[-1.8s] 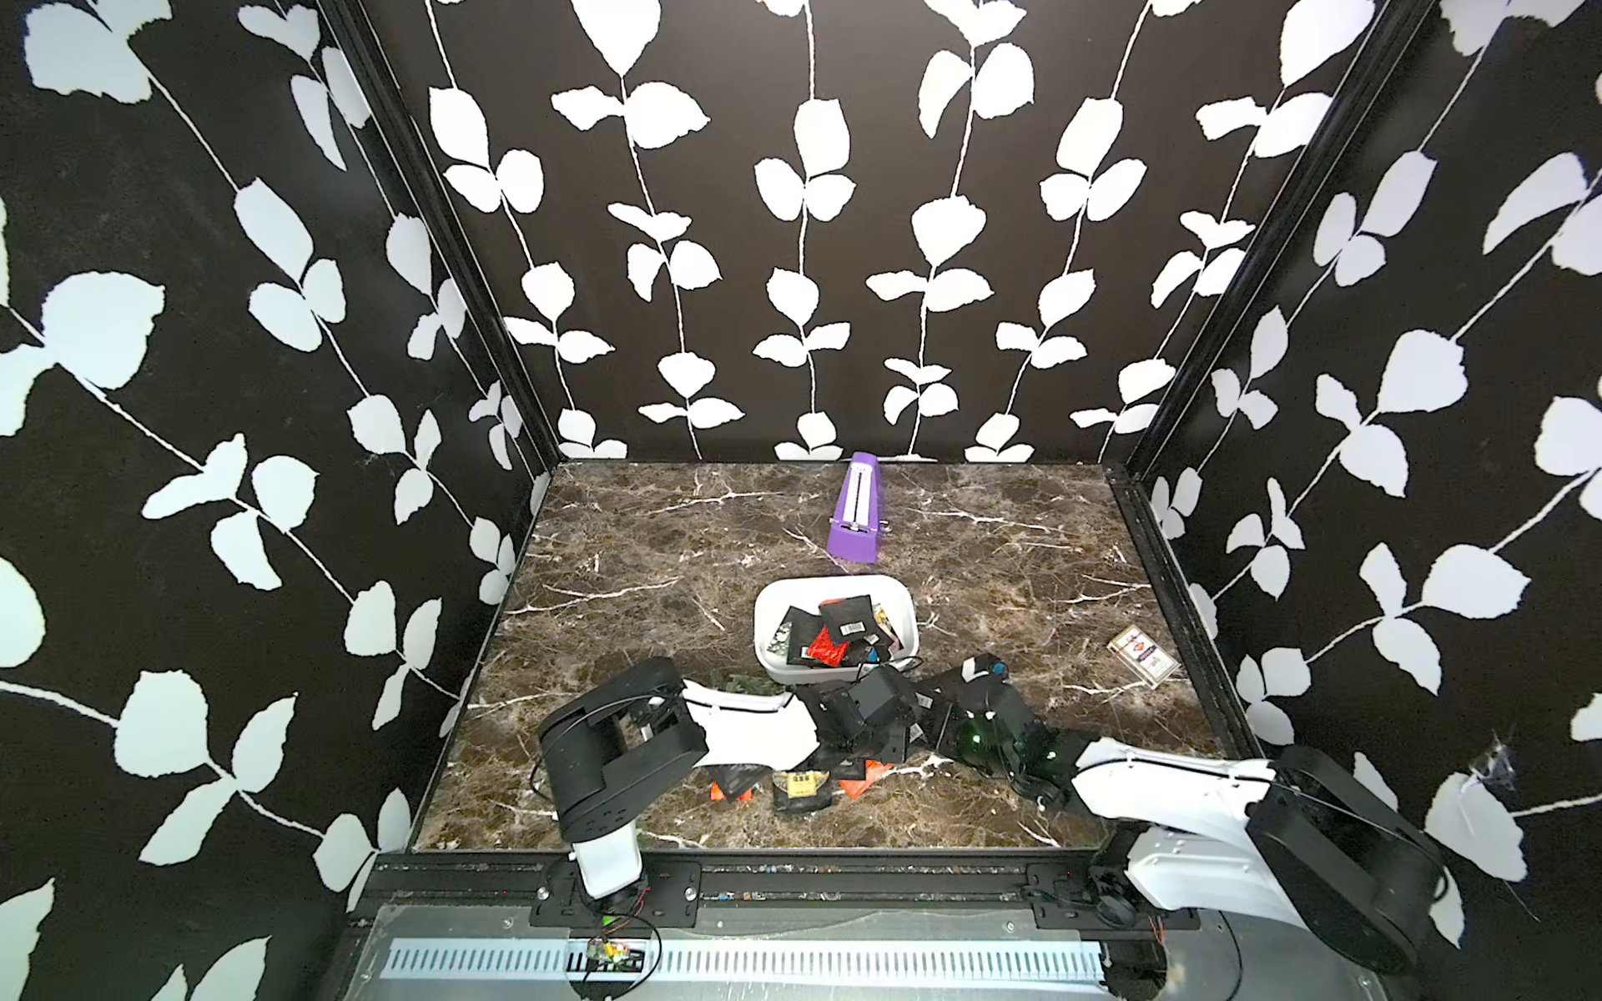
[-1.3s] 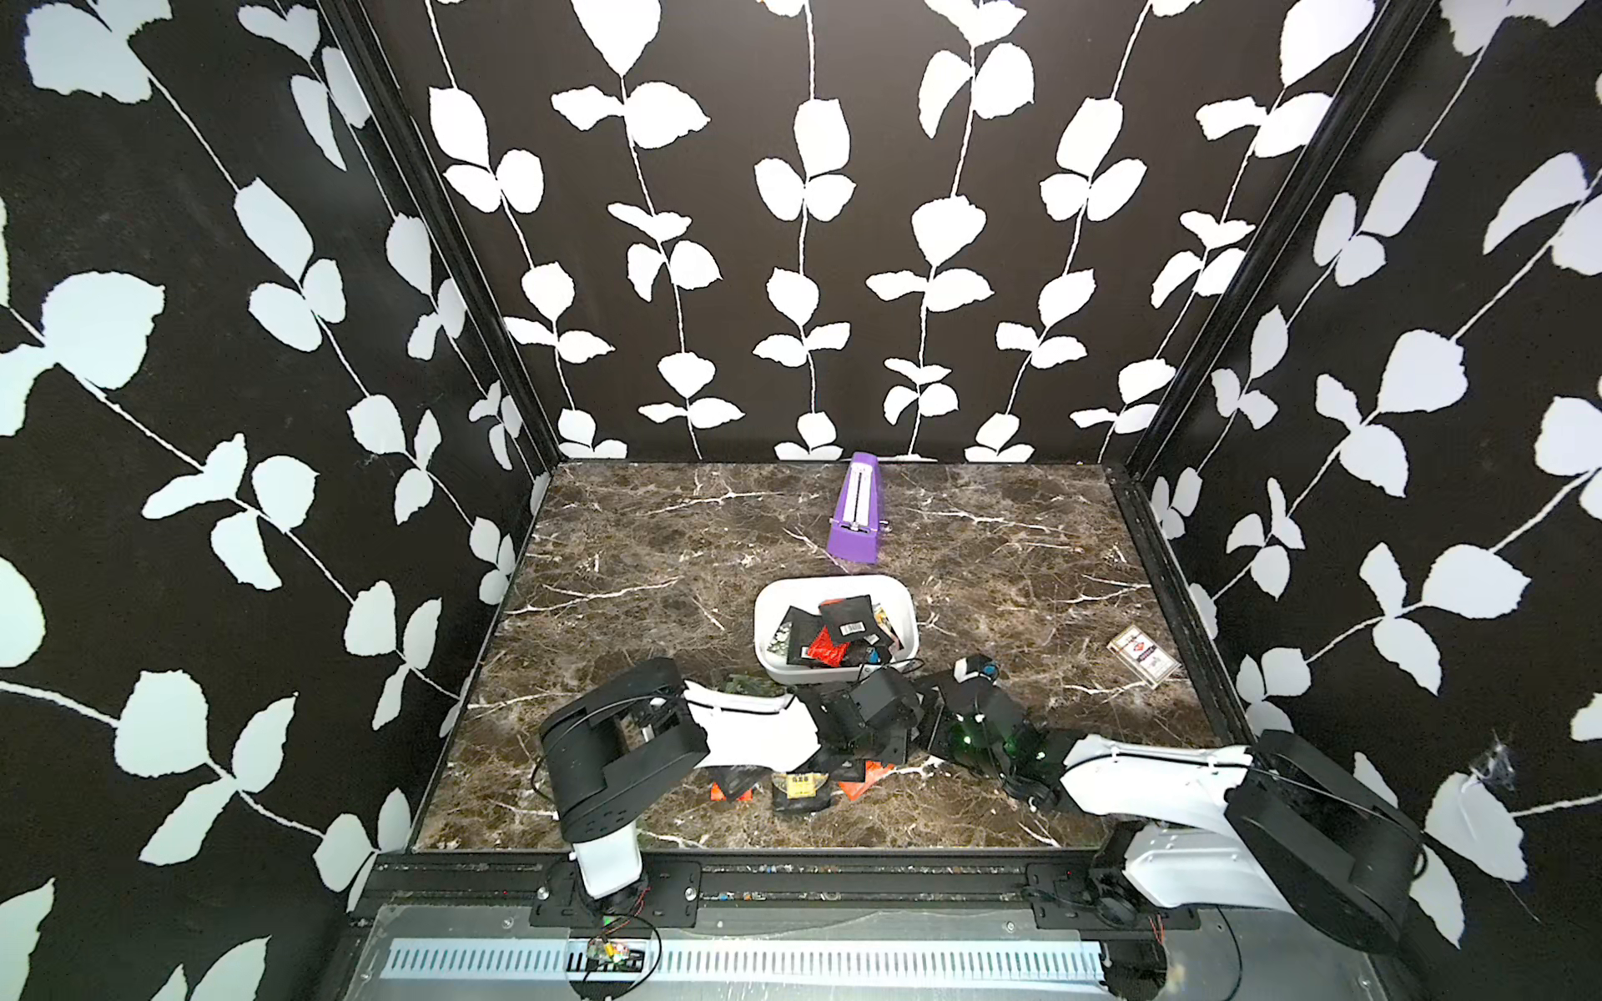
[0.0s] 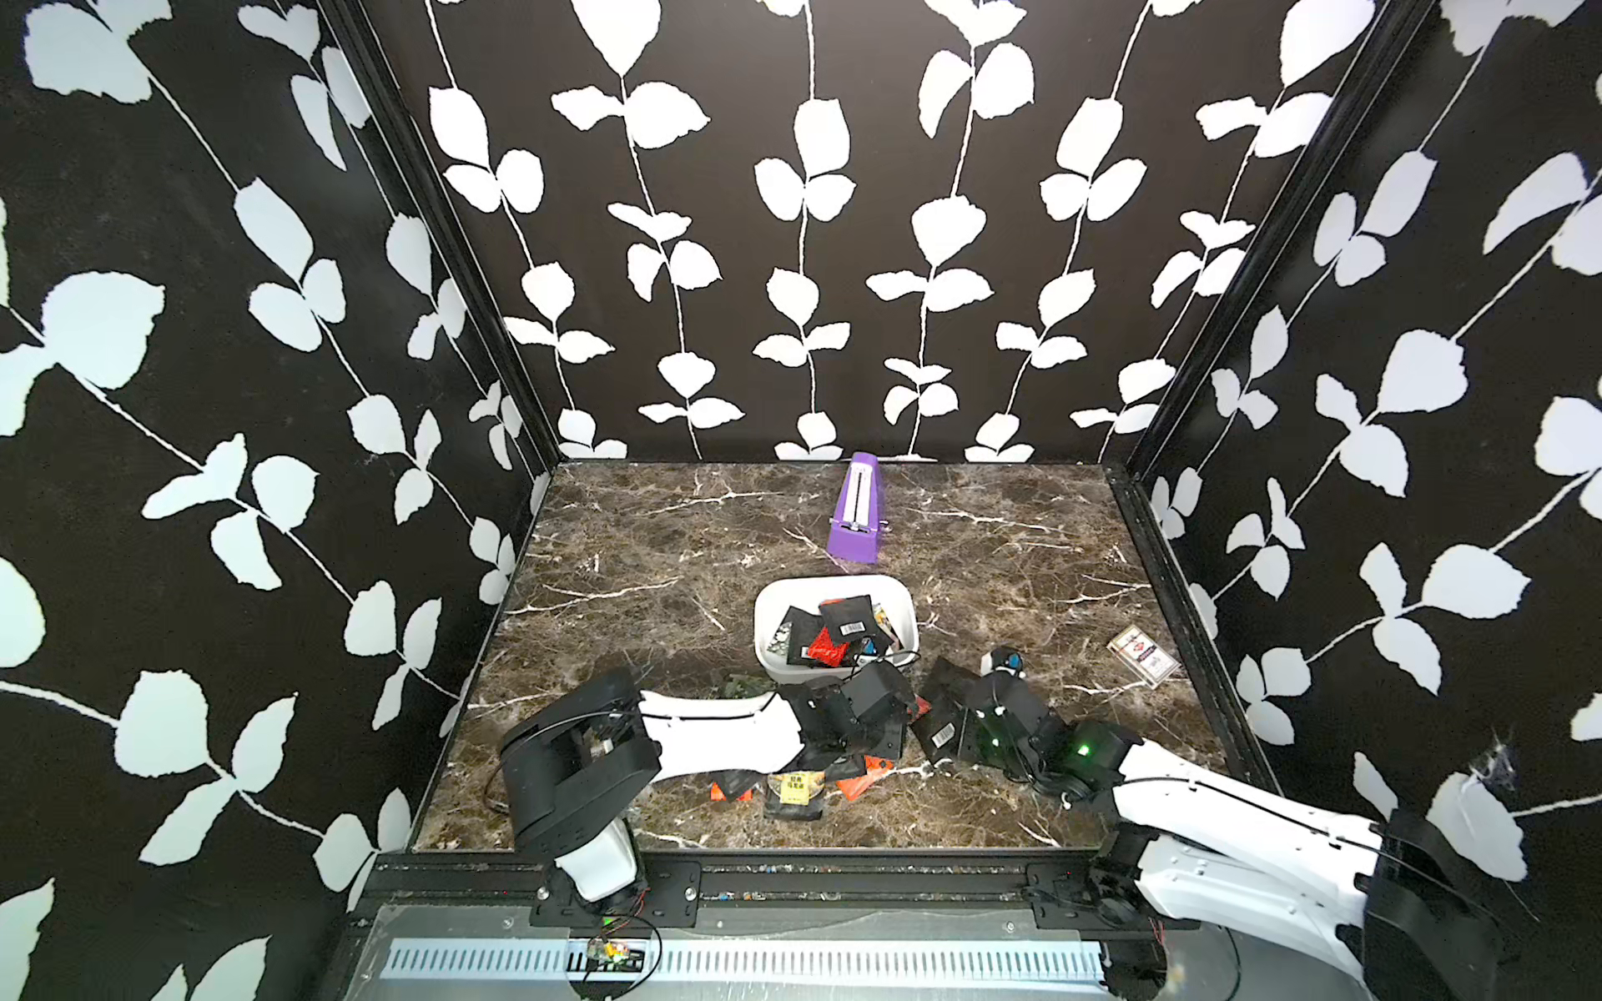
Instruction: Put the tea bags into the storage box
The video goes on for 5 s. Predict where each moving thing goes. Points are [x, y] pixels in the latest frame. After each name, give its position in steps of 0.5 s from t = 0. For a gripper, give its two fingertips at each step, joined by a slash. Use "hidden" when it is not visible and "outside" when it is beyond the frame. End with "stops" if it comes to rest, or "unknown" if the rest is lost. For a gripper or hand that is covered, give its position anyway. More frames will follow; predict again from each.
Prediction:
black tea bag: [939, 728] [946, 696] [957, 644] [865, 603] [819, 602] [800, 620] stops
robot's left gripper: [891, 722]/[893, 723] [869, 696]/[877, 697] [803, 680]/[832, 680] [727, 685]/[786, 678] [716, 700]/[779, 692] [716, 694]/[780, 689] [802, 665]/[847, 670] [945, 696]/[957, 700] [975, 703]/[976, 703] [967, 709]/[967, 709] [961, 716]/[961, 716]
robot's right gripper: [956, 726]/[956, 726] [968, 705]/[968, 705] [981, 655]/[981, 655] [881, 602]/[881, 602] [822, 594]/[822, 594] [915, 602]/[949, 606] [998, 645]/[1034, 655] [1022, 708]/[1047, 729] [1013, 709]/[1032, 728] [1006, 718]/[1026, 736] [1000, 721]/[1021, 738]

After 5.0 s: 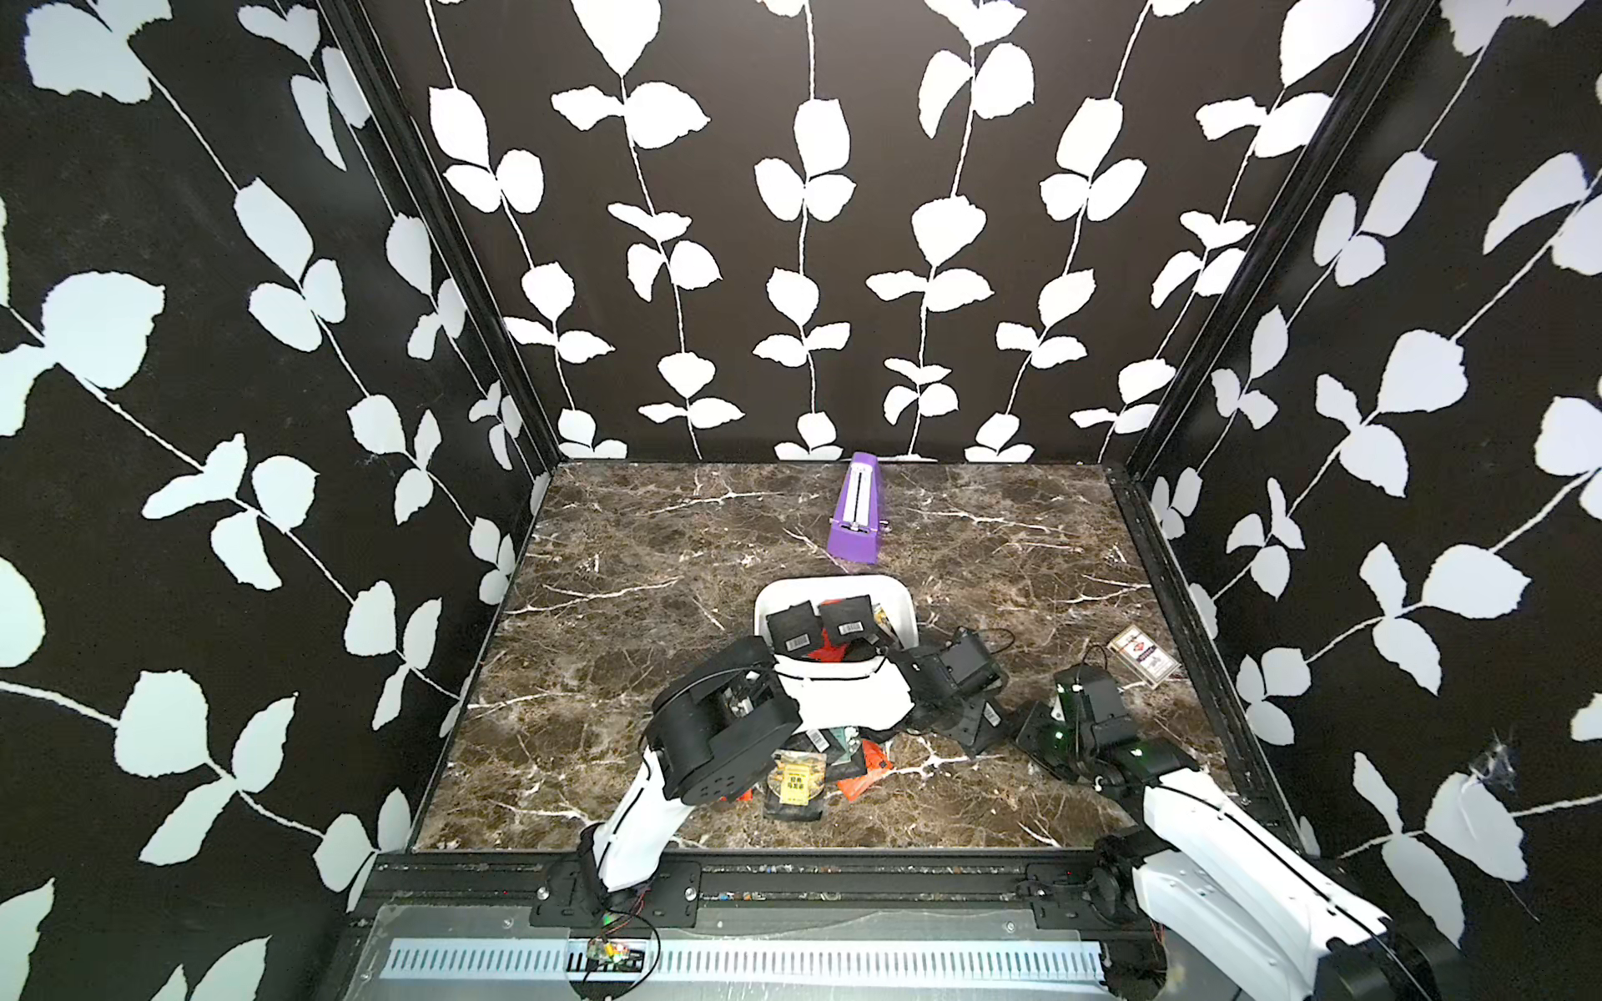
black tea bag: [979, 721] [979, 721] [979, 721] [981, 719] [985, 718] [1006, 696] [992, 627] [864, 603] [822, 621] stops
robot's left gripper: [961, 716]/[961, 716] [959, 716]/[959, 716] [959, 716]/[959, 716] [959, 716]/[959, 716] [959, 716]/[959, 716] [952, 680]/[952, 680] [808, 642]/[819, 644] [750, 676]/[769, 675] [751, 696]/[777, 693] [784, 664]/[811, 666] [931, 685]/[947, 689]
robot's right gripper: [1000, 721]/[1021, 738] [997, 718]/[1011, 730] [993, 712]/[1002, 720] [987, 702]/[994, 710] [984, 704]/[984, 704] [1006, 696]/[1006, 696] [1018, 616]/[1018, 616] [860, 581]/[860, 581] [832, 593]/[851, 594] [962, 604]/[997, 608] [1001, 697]/[1020, 712]

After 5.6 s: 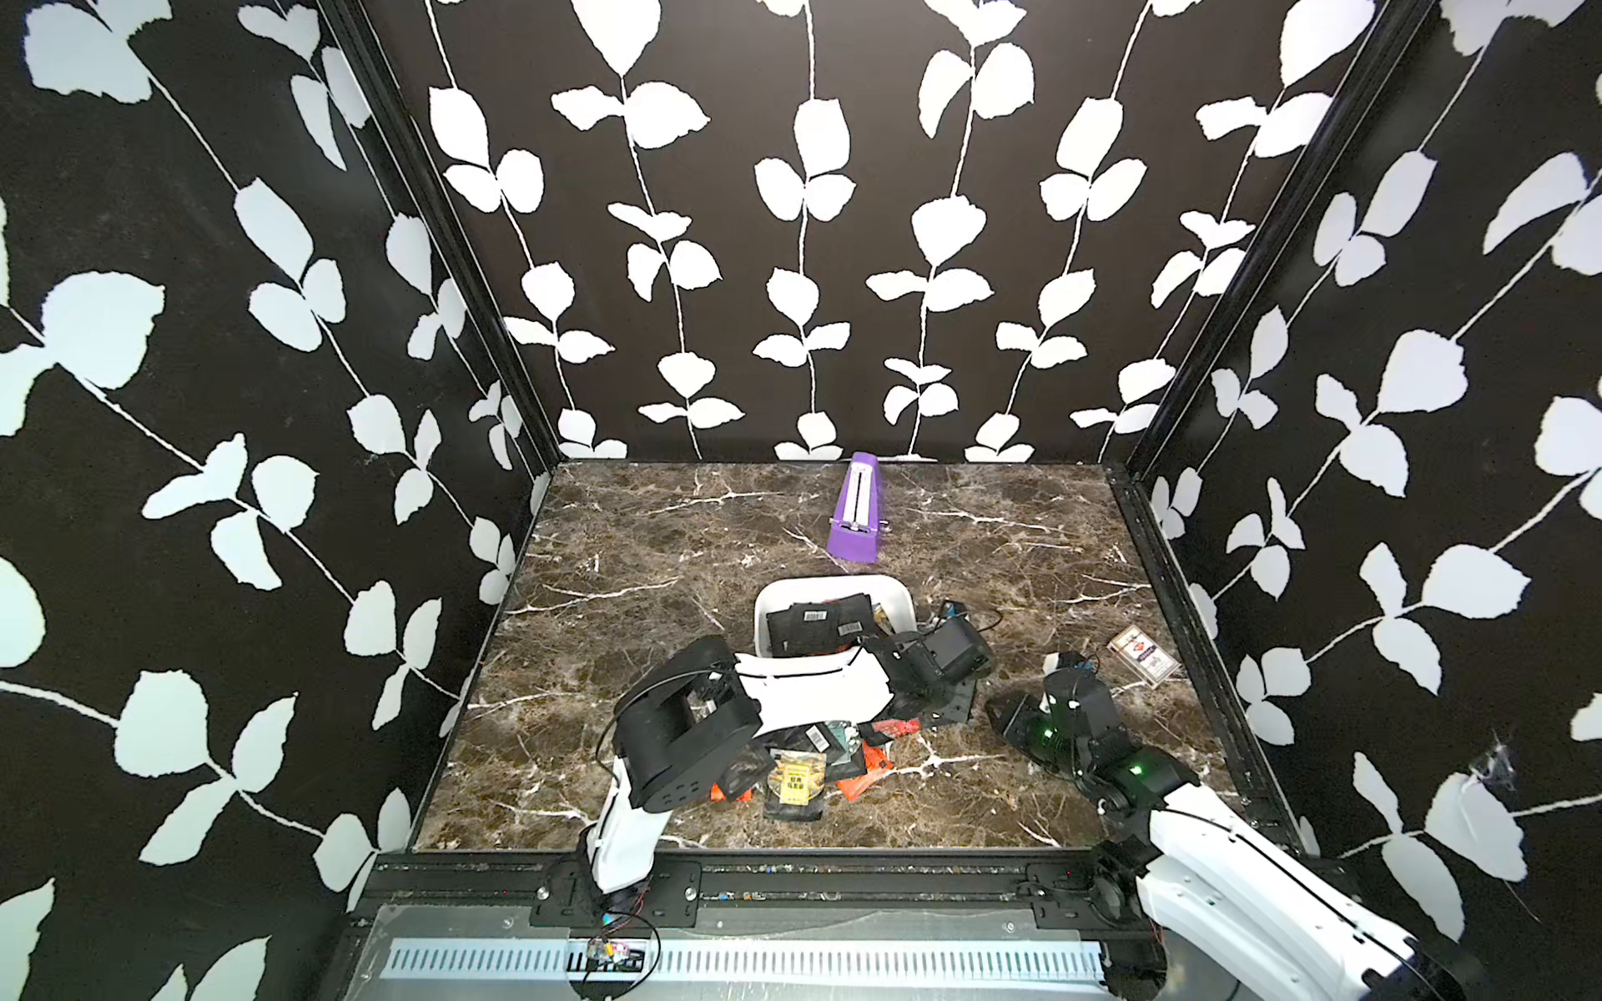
black tea bag: [944, 698] [944, 698] [944, 698] [944, 698] [947, 698] [965, 692] [992, 646] [859, 586] [811, 623] stops
robot's left gripper: [950, 684]/[955, 685] [937, 689]/[937, 689] [930, 693]/[930, 694] [929, 694]/[930, 694] [930, 694]/[930, 694] [934, 698]/[935, 698] [846, 623]/[858, 625] [736, 667]/[771, 666] [742, 686]/[780, 680] [790, 696]/[813, 694] [777, 757]/[787, 756]
robot's right gripper: [987, 703]/[1002, 716] [974, 703]/[988, 715] [967, 706]/[982, 719] [959, 697]/[974, 710] [948, 699]/[956, 706] [963, 709]/[963, 709] [1013, 632]/[1013, 632] [851, 584]/[851, 584] [855, 597]/[877, 597] [925, 655]/[945, 658] [839, 766]/[852, 766]

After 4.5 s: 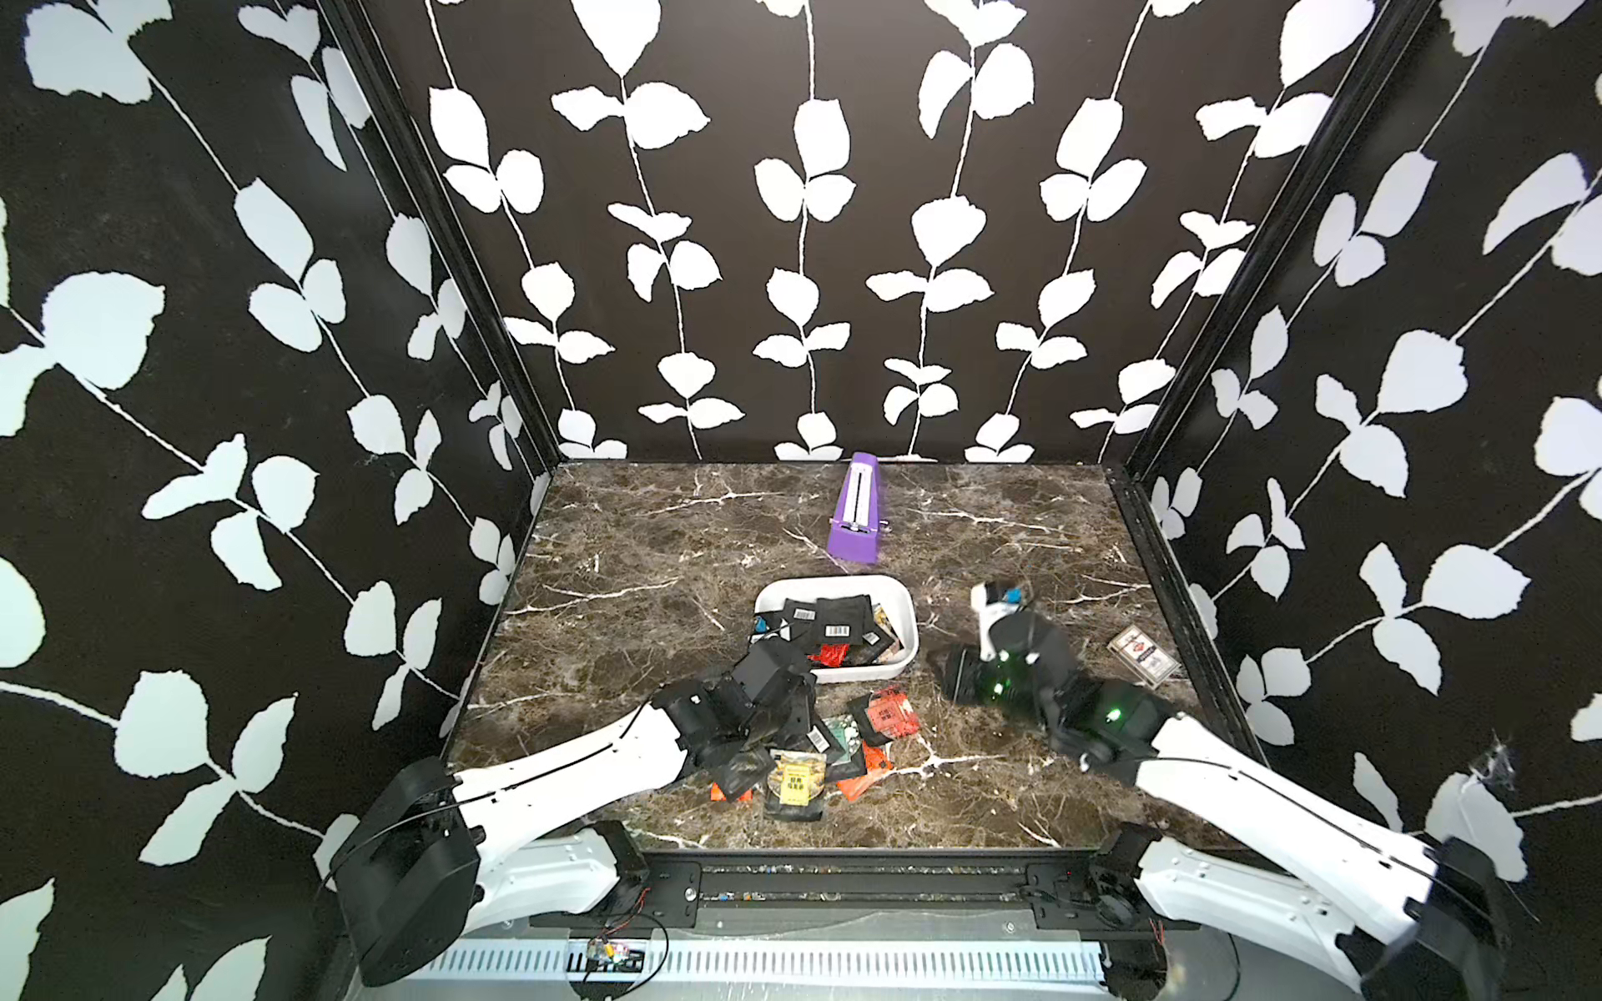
yellow-label tea bag: [798, 786] [798, 786] [799, 786] [804, 786] [807, 785] [809, 781] [823, 754] [922, 646] [861, 578] [853, 598] [859, 616]
robot's left gripper: [790, 696]/[813, 694] [777, 757]/[787, 756] [778, 782]/[784, 782] [776, 792]/[780, 792] [779, 789]/[782, 789] [781, 788]/[784, 788] [784, 768]/[800, 768] [764, 719]/[792, 717] [749, 716]/[782, 711] [746, 721]/[780, 716] [773, 719]/[796, 716]
robot's right gripper: [925, 656]/[945, 658] [839, 766]/[852, 766] [816, 781]/[824, 782] [816, 783]/[828, 783] [813, 784]/[826, 785] [810, 787]/[818, 788] [838, 764]/[838, 764] [945, 660]/[945, 660] [863, 583]/[863, 583] [855, 601]/[879, 605] [952, 613]/[977, 616]

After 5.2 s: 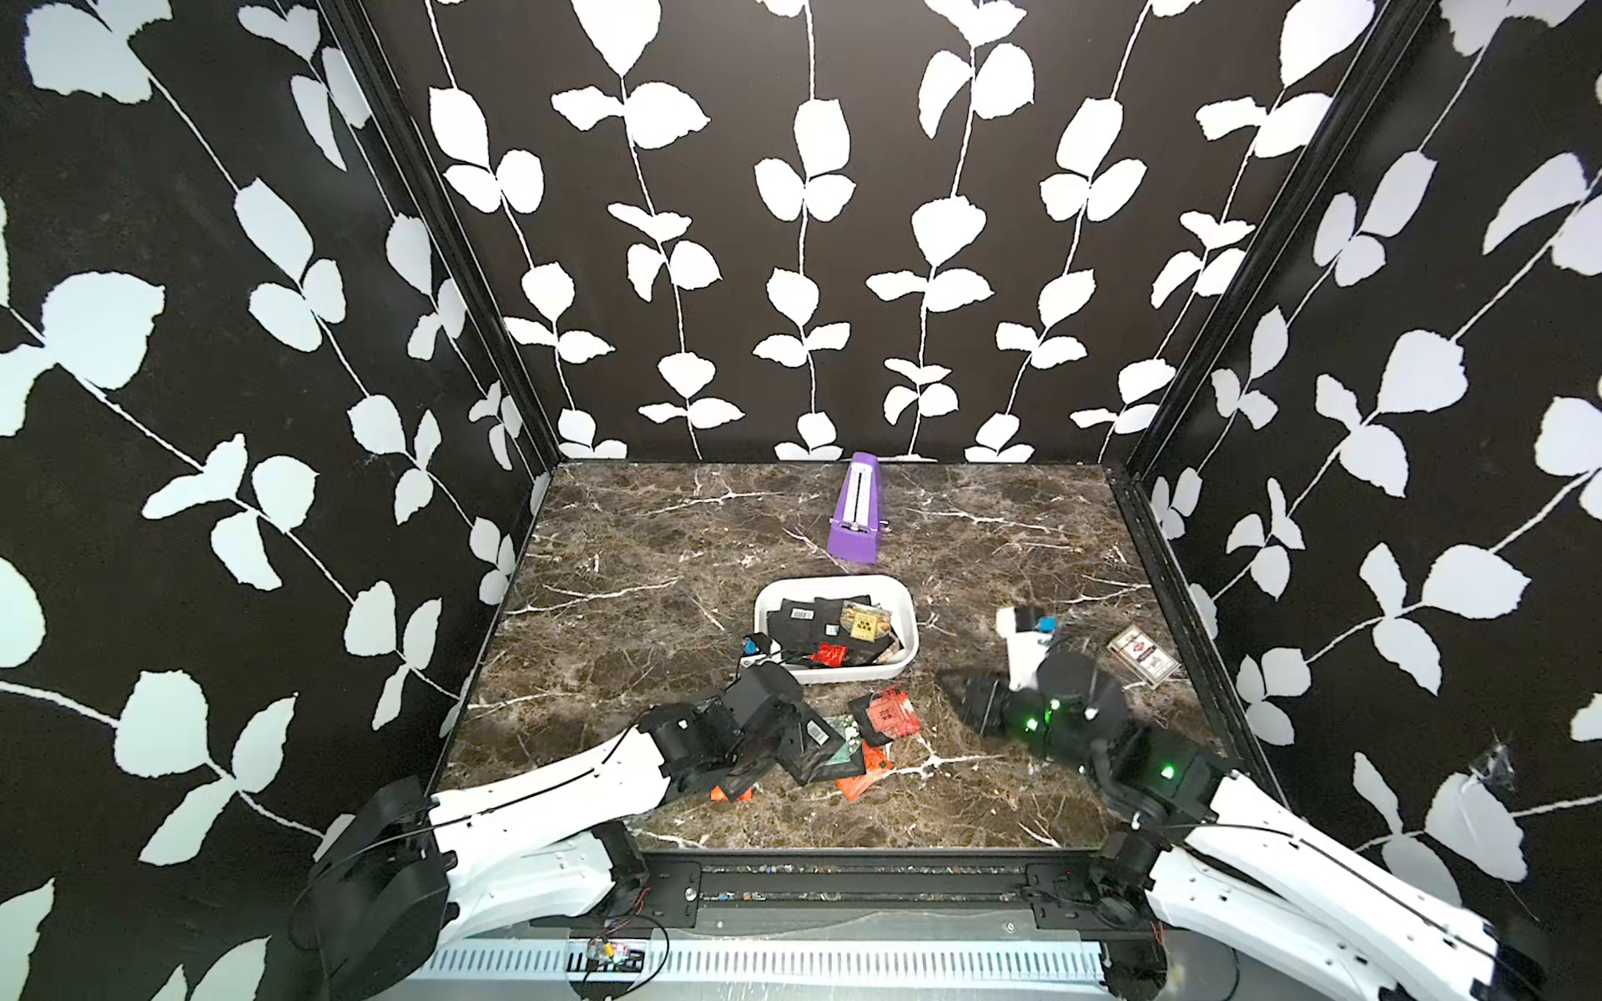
black tea bag: [809, 743] [809, 743] [811, 743] [814, 743] [816, 743] [818, 742] [821, 740] [838, 729] [874, 677] [876, 609] [845, 606]
robot's left gripper: [790, 718]/[806, 715] [797, 726]/[802, 725] [797, 738]/[797, 738] [798, 744]/[798, 744] [796, 744]/[796, 744] [794, 745]/[794, 745] [794, 746]/[794, 746] [792, 748]/[797, 746] [781, 710]/[804, 705] [762, 731]/[795, 724] [760, 731]/[796, 723]
robot's right gripper: [935, 675]/[954, 677] [870, 737]/[884, 737] [845, 728]/[857, 728] [832, 733]/[846, 733] [832, 734]/[851, 734] [827, 739]/[847, 738] [822, 734]/[830, 735] [833, 732]/[833, 732] [890, 662]/[890, 662] [864, 594]/[864, 594] [851, 590]/[880, 594]

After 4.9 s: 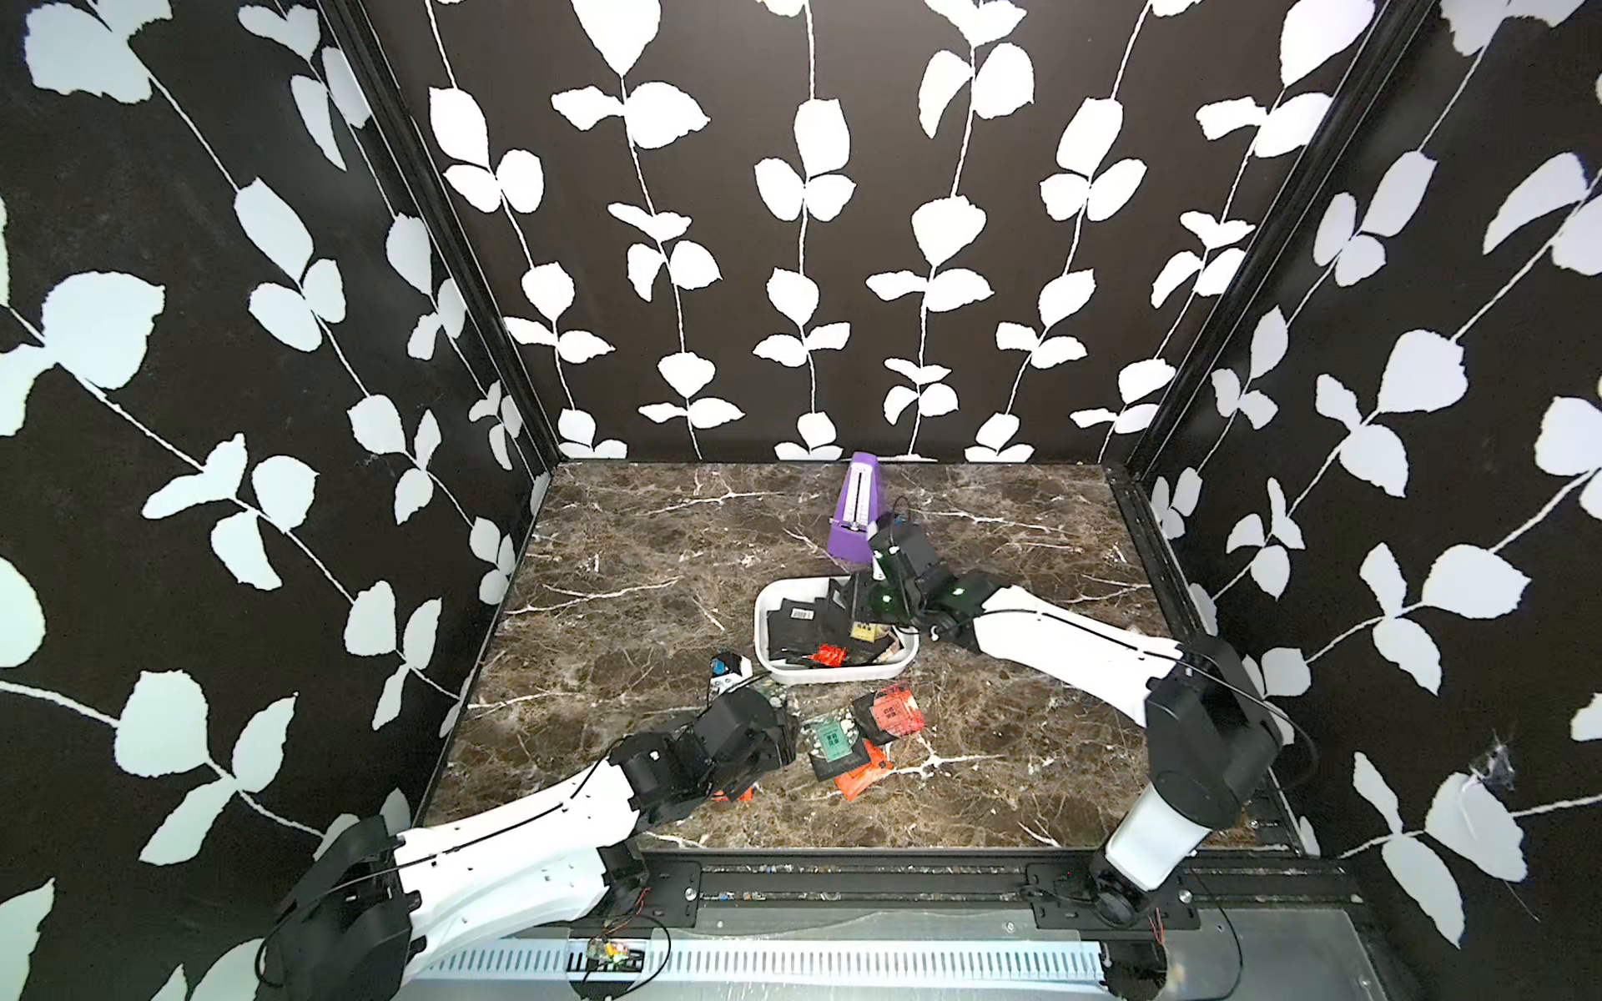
robot's left gripper: [760, 731]/[795, 723] [766, 727]/[802, 719] [774, 732]/[809, 722] [768, 734]/[804, 723] [766, 734]/[804, 723] [765, 738]/[803, 727] [775, 747]/[810, 738] [787, 748]/[818, 739] [800, 756]/[826, 749] stops
robot's right gripper: [840, 593]/[857, 596] [953, 615]/[975, 617] [894, 738]/[896, 738] [843, 728]/[843, 728] [847, 732]/[847, 732] [850, 743]/[850, 743] stops

